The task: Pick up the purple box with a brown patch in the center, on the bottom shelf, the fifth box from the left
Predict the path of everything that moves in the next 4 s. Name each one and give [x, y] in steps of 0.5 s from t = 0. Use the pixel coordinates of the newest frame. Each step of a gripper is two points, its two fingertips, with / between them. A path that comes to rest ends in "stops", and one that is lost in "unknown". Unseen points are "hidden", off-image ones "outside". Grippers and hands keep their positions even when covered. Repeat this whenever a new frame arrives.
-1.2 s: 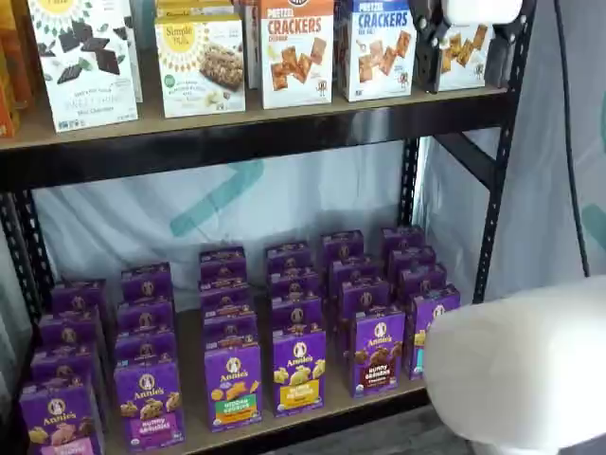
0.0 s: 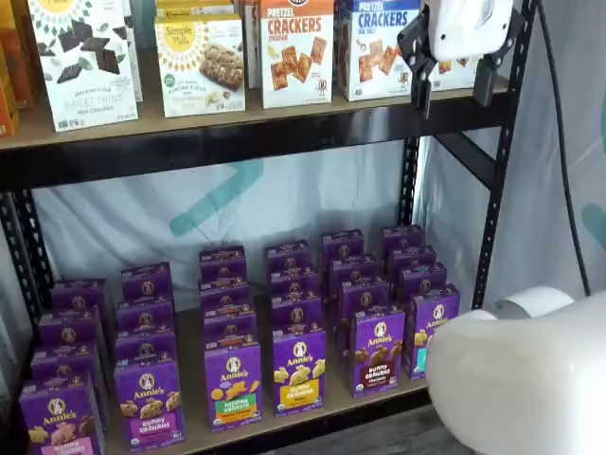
white gripper with black fingers: [425, 117]/[483, 105] [414, 162]/[469, 151] [397, 233]/[451, 225] [391, 292]/[442, 287] [385, 318]/[434, 311] [380, 344]/[425, 336] [367, 353]/[413, 346] [354, 355]/[398, 347] [347, 354]/[387, 343]

